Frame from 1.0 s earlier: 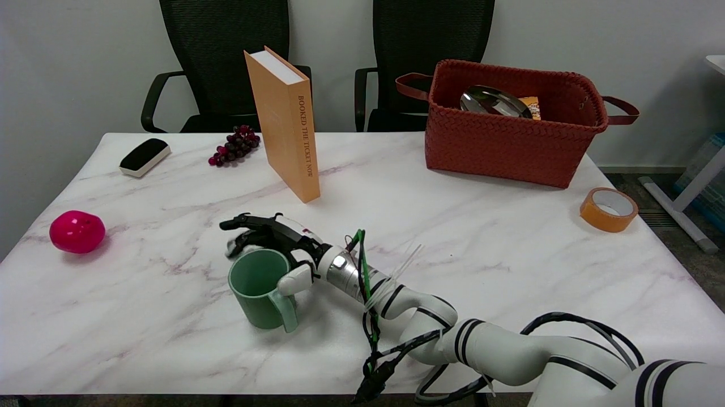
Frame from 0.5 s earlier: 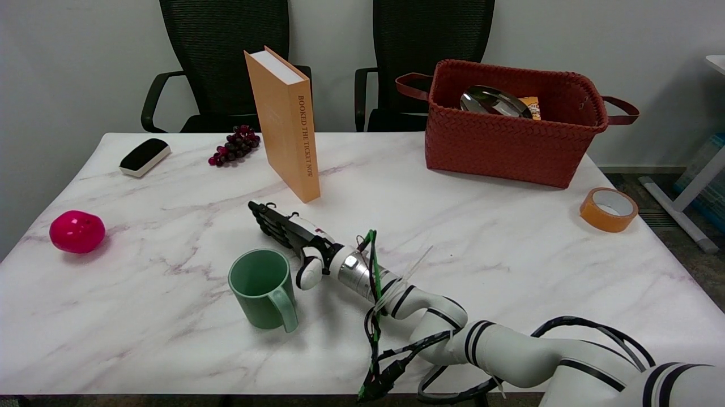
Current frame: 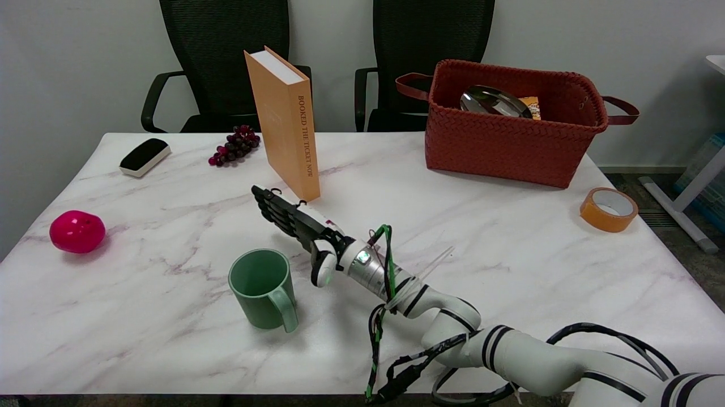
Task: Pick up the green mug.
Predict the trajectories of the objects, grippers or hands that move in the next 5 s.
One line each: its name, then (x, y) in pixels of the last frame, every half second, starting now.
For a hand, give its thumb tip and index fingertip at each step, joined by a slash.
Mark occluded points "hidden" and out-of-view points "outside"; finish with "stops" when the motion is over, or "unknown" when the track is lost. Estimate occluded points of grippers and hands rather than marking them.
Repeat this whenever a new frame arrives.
robot hand: (318, 284)/(254, 188) (332, 296)/(256, 190) (310, 308)/(250, 198) (289, 320)/(244, 207) (271, 330)/(241, 212) (268, 328)/(250, 206) (278, 329)/(262, 203) (274, 337)/(256, 209) (271, 346)/(249, 214) (265, 347)/(242, 217) (259, 341)/(231, 226)

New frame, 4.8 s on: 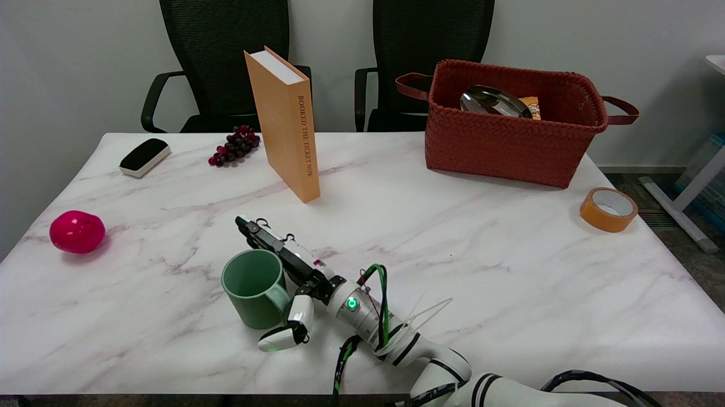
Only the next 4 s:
green mug: (256, 289) (253, 287) (254, 288) (255, 289) (256, 289) (258, 292) (261, 285) (267, 253) (273, 227)
robot hand: (259, 344)/(237, 218) (257, 337)/(223, 237) (262, 331)/(225, 244) (268, 325)/(226, 251) (272, 320)/(229, 258) (272, 322)/(236, 260) (274, 314)/(237, 253) (280, 281)/(244, 221) (285, 254)/(250, 196)

